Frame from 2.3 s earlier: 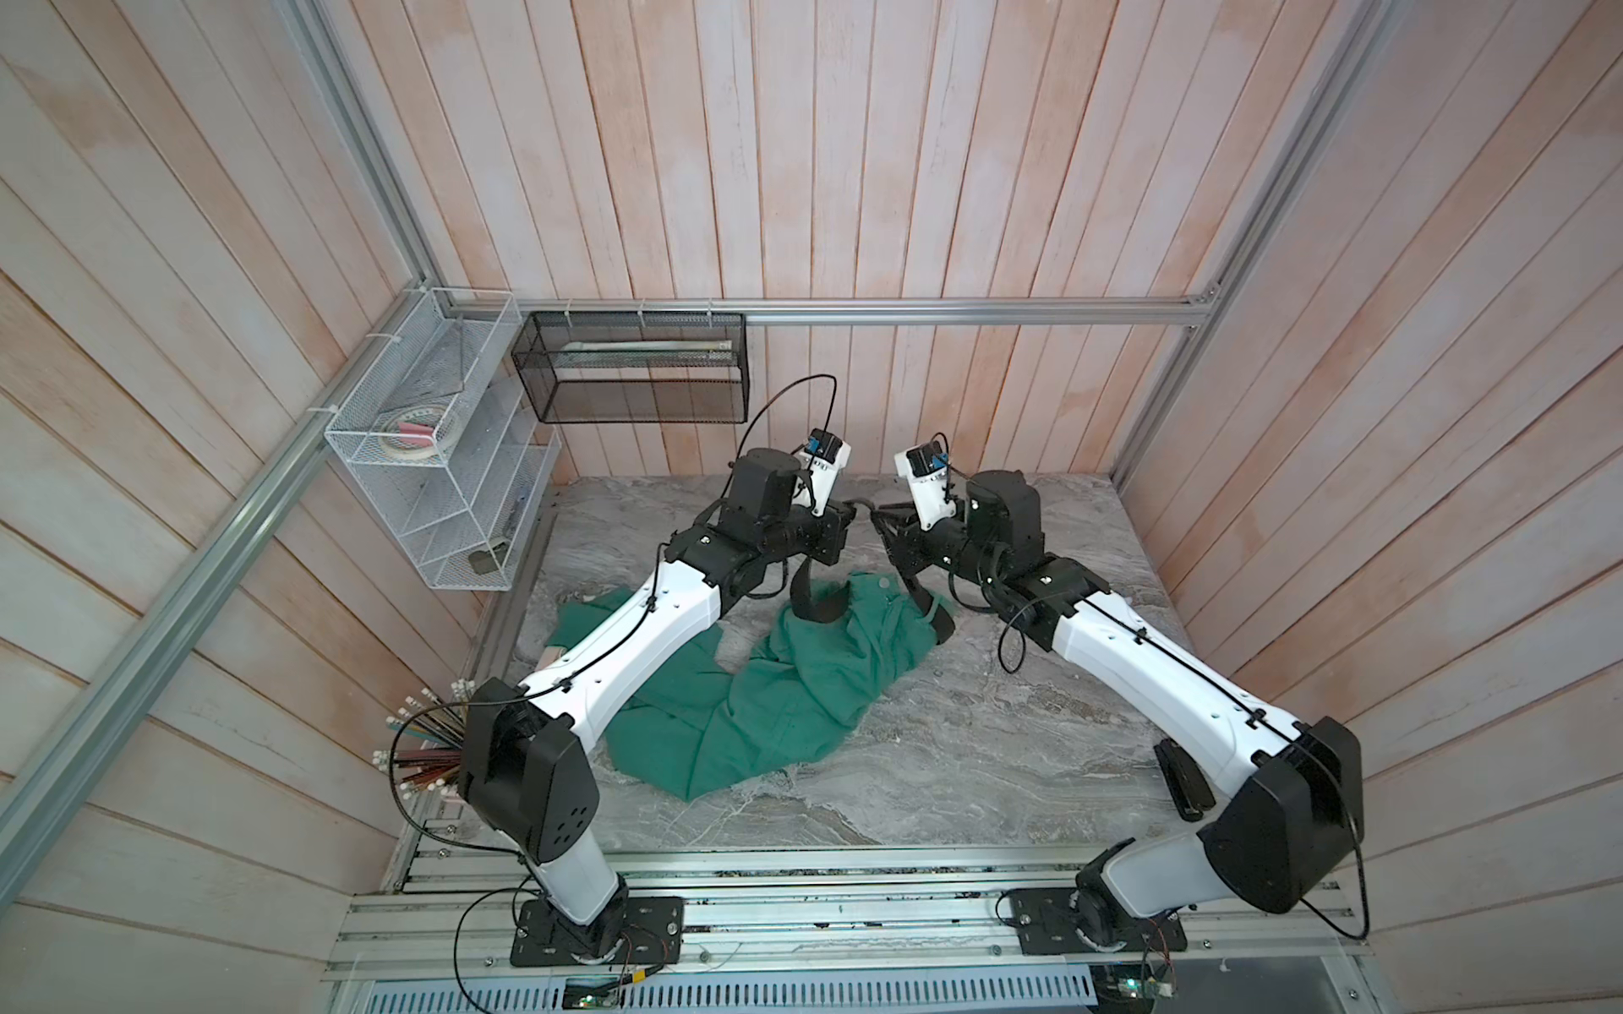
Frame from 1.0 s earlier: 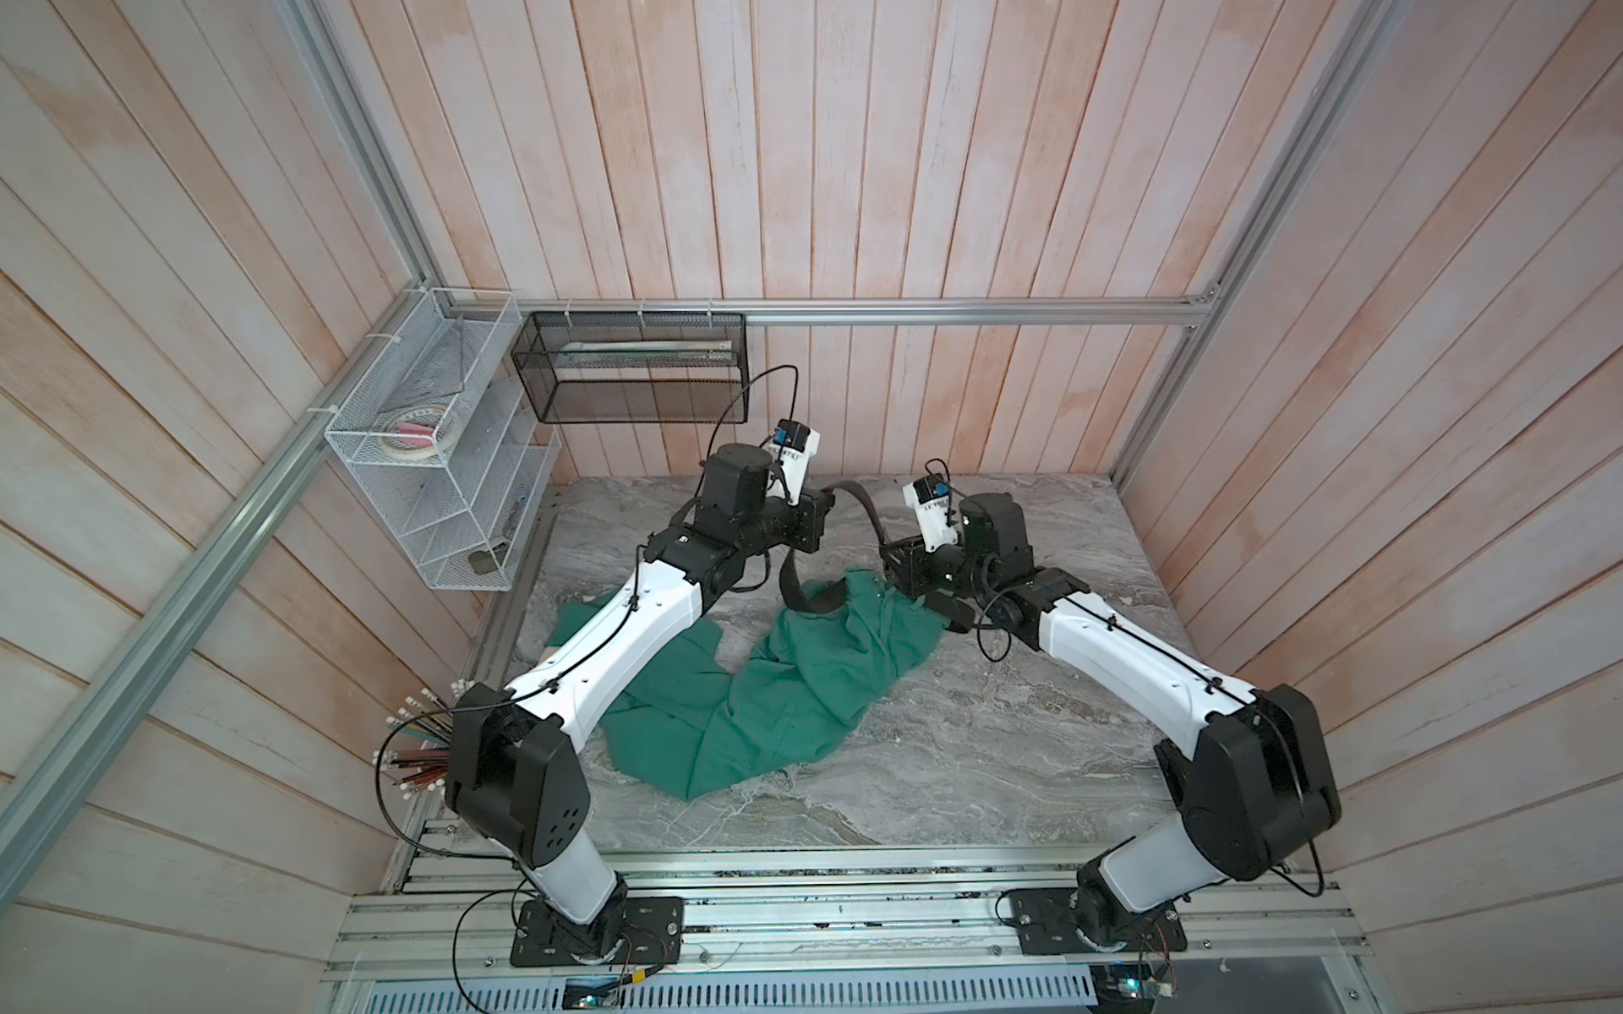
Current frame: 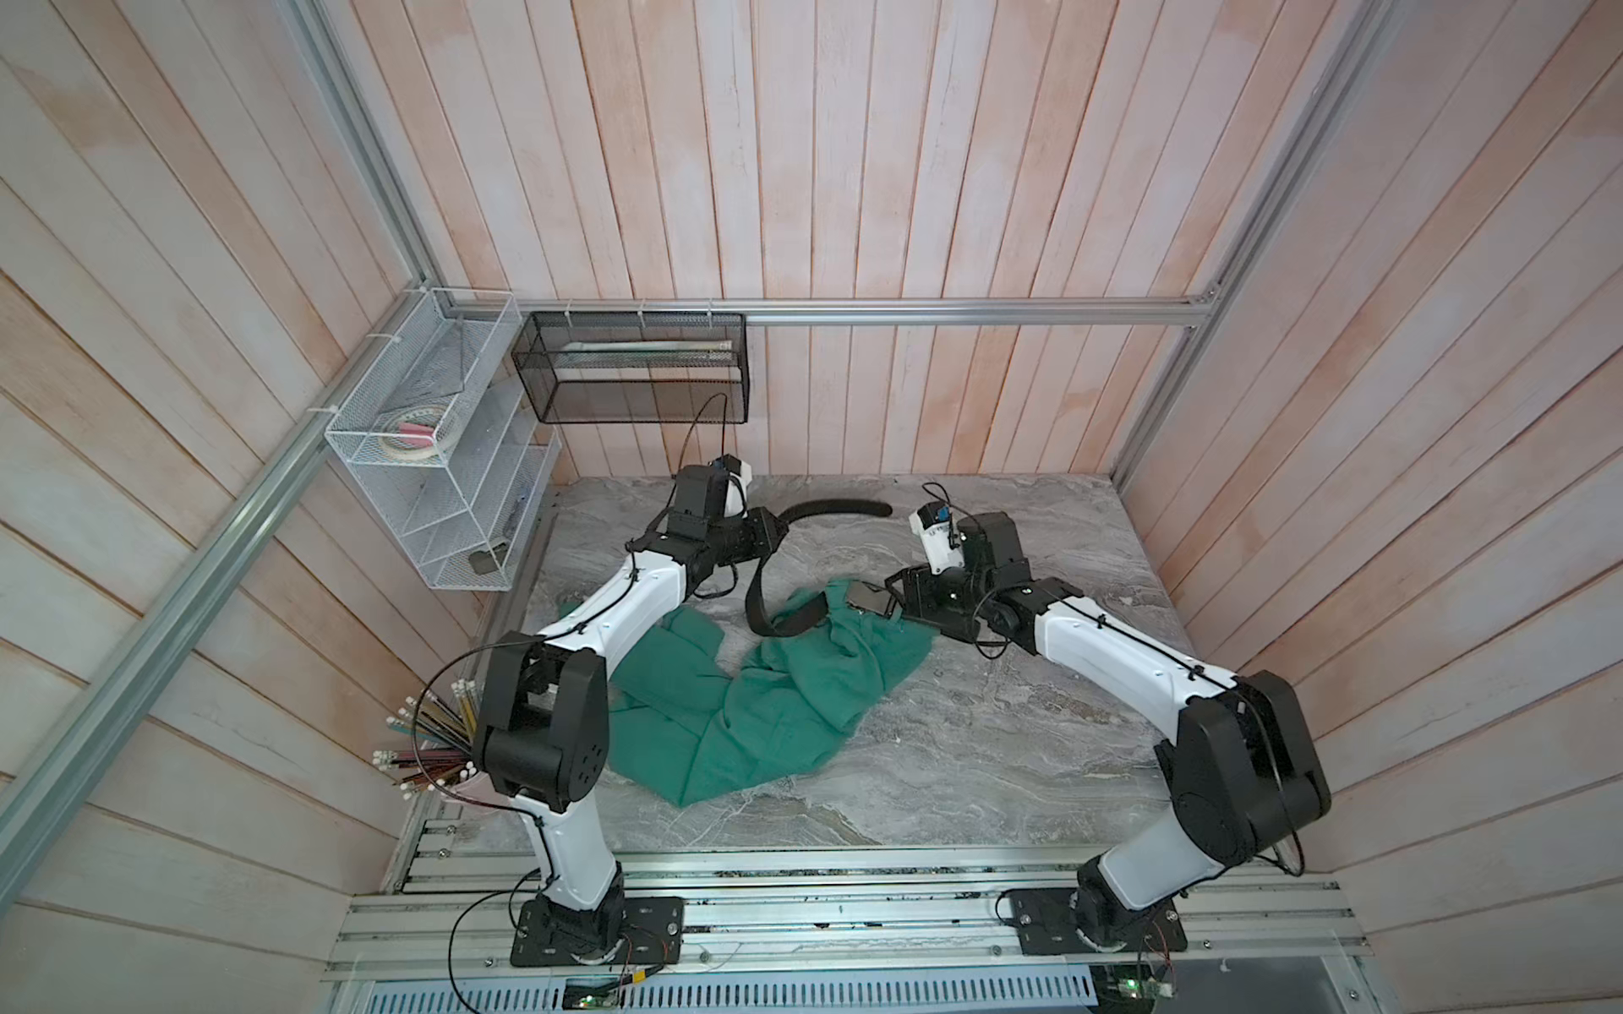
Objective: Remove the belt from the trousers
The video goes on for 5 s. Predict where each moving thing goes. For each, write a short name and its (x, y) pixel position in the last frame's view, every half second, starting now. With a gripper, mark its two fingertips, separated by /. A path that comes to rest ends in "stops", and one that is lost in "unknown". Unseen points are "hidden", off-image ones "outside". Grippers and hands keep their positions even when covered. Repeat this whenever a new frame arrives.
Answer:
black leather belt: (822, 575) (831, 606) (839, 612) (841, 613) (837, 611) (827, 619) (817, 623) (826, 601) (863, 561) stops
green trousers: (748, 692) (747, 693) (746, 695) (746, 695) (746, 695) (744, 691) (743, 686) (752, 674) (794, 638) (815, 618) (809, 624)
robot's left gripper: (776, 531)/(788, 528) (766, 517)/(796, 522) (860, 577)/(868, 619) (869, 589)/(870, 628) (872, 607)/(872, 631) (874, 551)/(880, 576) (874, 540)/(884, 564) (862, 513)/(875, 536) (832, 521)/(847, 543) (825, 566)/(843, 593) (878, 519)/(900, 554)
robot's right gripper: (887, 583)/(913, 576) (907, 575)/(936, 572) (938, 590)/(968, 588) (942, 606)/(976, 597) (939, 611)/(972, 595) (925, 580)/(958, 561) (884, 587)/(915, 564) (890, 531)/(892, 530) (967, 493)/(969, 493) (928, 497)/(930, 497) (922, 511)/(924, 510)

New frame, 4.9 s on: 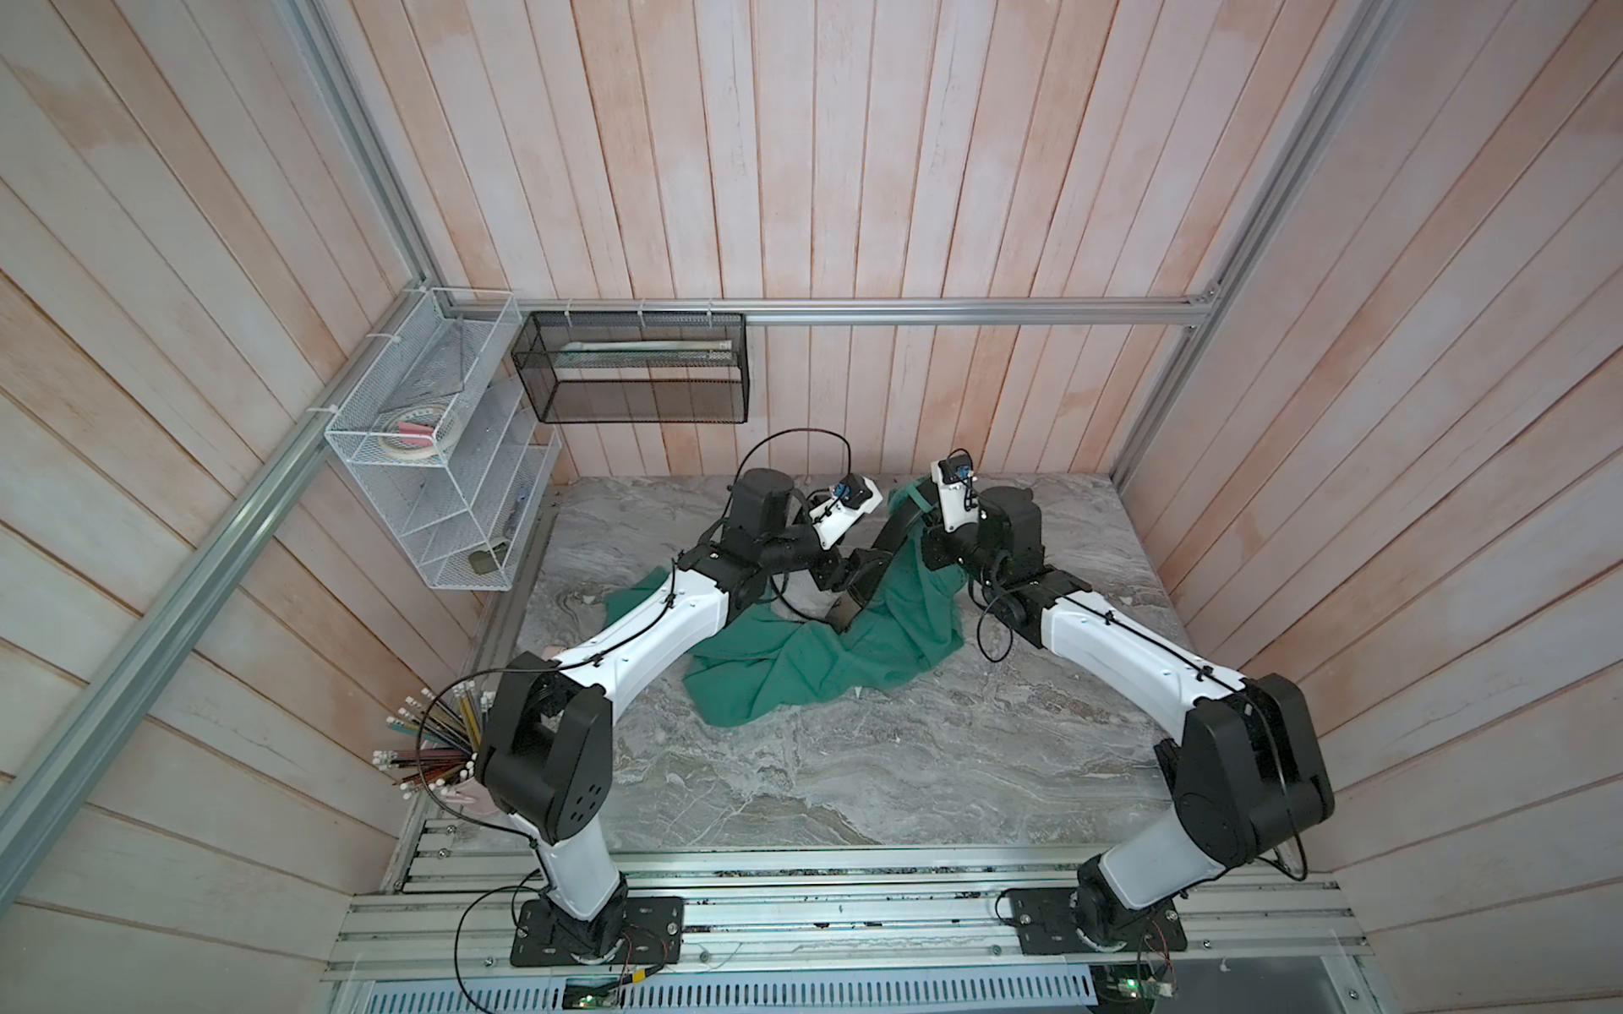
black leather belt: (865, 563) (870, 557) (881, 542) (874, 549) (865, 558) (857, 558) (847, 540) (844, 551) (843, 560) (832, 562) (821, 561)
green trousers: (809, 624) (813, 622) (832, 617) (834, 613) (834, 611) (832, 611) (849, 611) (845, 611) (839, 612) (844, 615) (855, 616)
robot's left gripper: (865, 520)/(888, 557) (892, 535)/(905, 552) (855, 549)/(859, 553) (829, 562)/(837, 572) (865, 496)/(886, 529) (902, 529)/(905, 534) (817, 535)/(822, 540) (810, 538)/(835, 566) (903, 496)/(927, 531) (899, 532)/(903, 538) (804, 538)/(810, 543)
robot's right gripper: (922, 510)/(924, 509) (922, 512)/(924, 511) (977, 505)/(979, 505) (963, 504)/(965, 504) (944, 505)/(946, 505) (941, 504)/(943, 503) (975, 505)/(977, 505) (970, 509)/(972, 509) (955, 511)/(957, 511) (973, 517)/(975, 517) (984, 529)/(986, 530)

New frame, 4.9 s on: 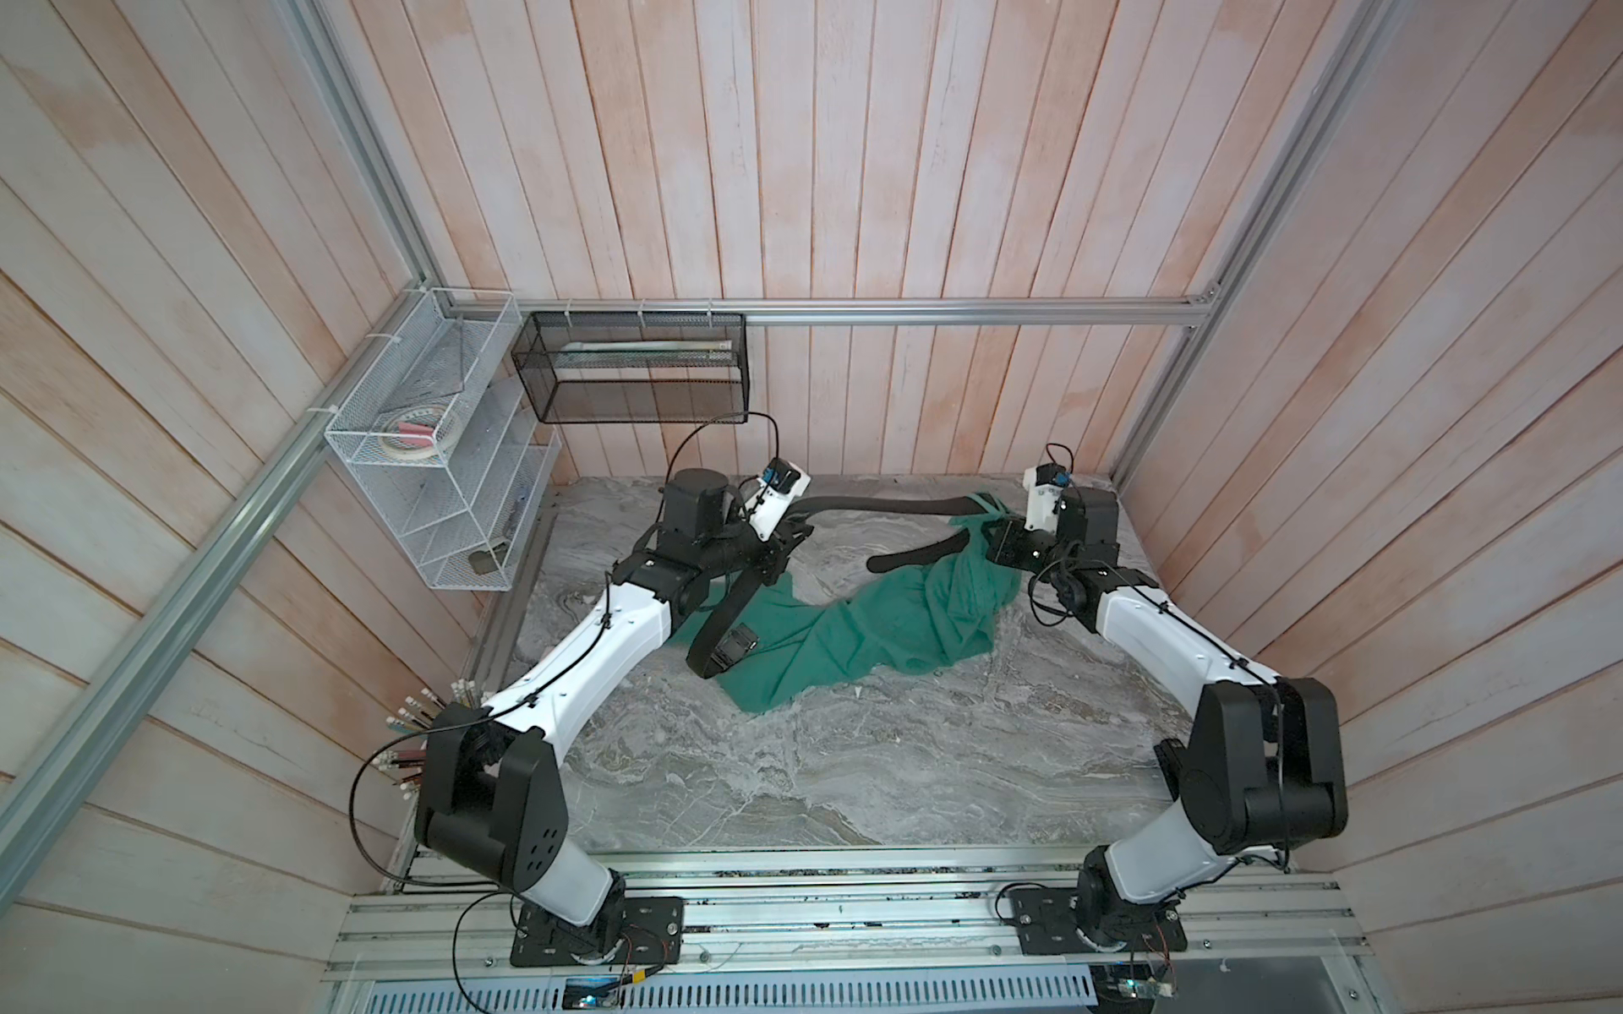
black leather belt: (819, 558) (828, 572) (827, 581) (821, 585) (799, 561) (780, 528) (760, 528) (754, 581) (749, 593) (730, 593) (723, 598)
robot's left gripper: (804, 524)/(810, 529) (809, 549)/(841, 584) (902, 483)/(931, 530) (924, 538)/(926, 541) (852, 495)/(856, 500) (804, 445)/(810, 450) (777, 420)/(784, 425) (773, 506)/(778, 508) (743, 510)/(787, 522) (647, 536)/(708, 540) (585, 603)/(645, 594)
robot's right gripper: (986, 527)/(988, 527) (988, 533)/(990, 533) (970, 527)/(972, 527) (971, 524)/(973, 524) (970, 526)/(972, 526) (984, 540)/(986, 540) (974, 541)/(984, 544) (981, 500)/(1007, 504) (1041, 528)/(1091, 535) (1071, 606)/(1128, 623) (1061, 612)/(1118, 626)

